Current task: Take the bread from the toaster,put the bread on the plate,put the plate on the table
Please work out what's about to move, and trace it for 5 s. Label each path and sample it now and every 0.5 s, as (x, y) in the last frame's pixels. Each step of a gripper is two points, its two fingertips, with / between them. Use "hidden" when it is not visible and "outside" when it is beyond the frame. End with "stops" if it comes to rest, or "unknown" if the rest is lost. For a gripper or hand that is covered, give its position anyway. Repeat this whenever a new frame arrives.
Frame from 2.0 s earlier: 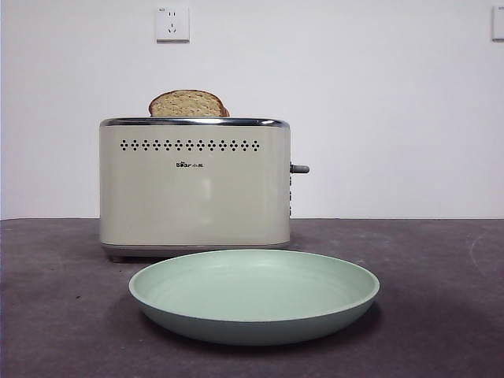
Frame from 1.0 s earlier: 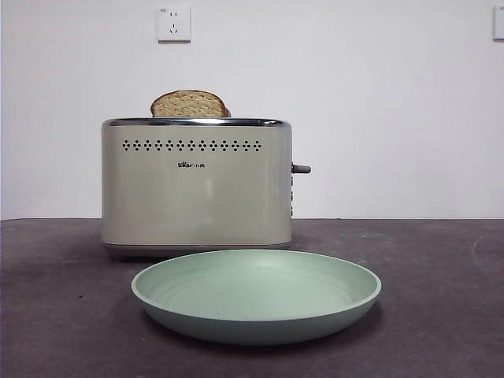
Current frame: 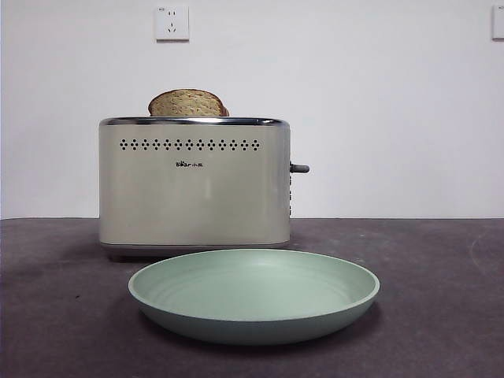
slice of bread: (188, 132) (188, 132) (188, 132) (191, 110) (201, 9) hidden hidden (109, 2) hidden hidden hidden
pale green plate: (256, 295) (256, 295) (256, 295) (256, 295) (256, 295) (256, 295) (256, 295) (256, 295) (257, 295) (264, 295) (267, 296)
left gripper: outside (189, 55)/(171, 60) (197, 91)/(182, 92) (197, 109)/(191, 106) outside outside outside outside outside outside outside
right gripper: outside outside outside outside outside (399, 29)/(442, 66) (362, 110)/(405, 142) (355, 190)/(401, 214) (332, 259)/(378, 275) (345, 281)/(382, 286) (352, 283)/(365, 284)

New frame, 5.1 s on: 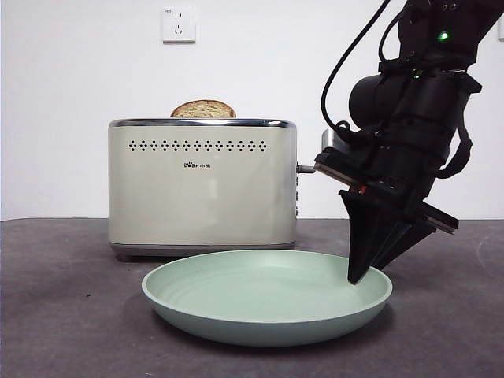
slice of bread: hidden hidden hidden (277, 66) (283, 130) (266, 148) (288, 157) (334, 177) (343, 228) (346, 274) (343, 283)
pale green plate: (267, 296) (268, 253) (277, 202) (279, 177) (268, 164) (264, 161) (286, 166) (336, 182) (344, 234) (347, 279) (344, 288)
left gripper: outside outside outside outside (261, 92)/(247, 104) (249, 79)/(219, 113) (261, 16)/(208, 76) outside outside outside outside
right gripper: (353, 283)/(362, 283) (352, 232)/(362, 231) (362, 187)/(371, 185) (370, 165)/(379, 164) (365, 156)/(373, 155) (355, 153)/(364, 154) (372, 156)/(380, 157) (412, 170)/(420, 170) (419, 217)/(428, 216) (422, 262)/(430, 261) (417, 273)/(425, 272)

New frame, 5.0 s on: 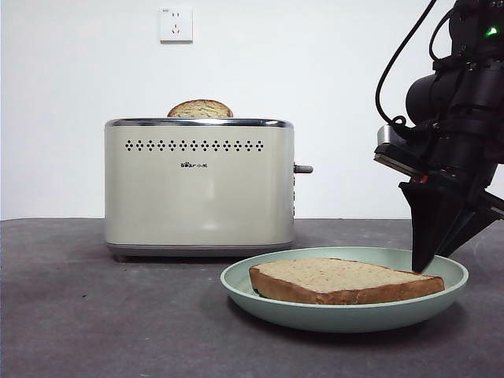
pale green plate: (344, 288) (347, 290) (354, 292) stops
right gripper: (417, 272)/(424, 272) (417, 274)/(426, 273) (417, 272)/(452, 278) (410, 202)/(445, 213) (401, 102)/(431, 120) outside outside outside outside outside outside

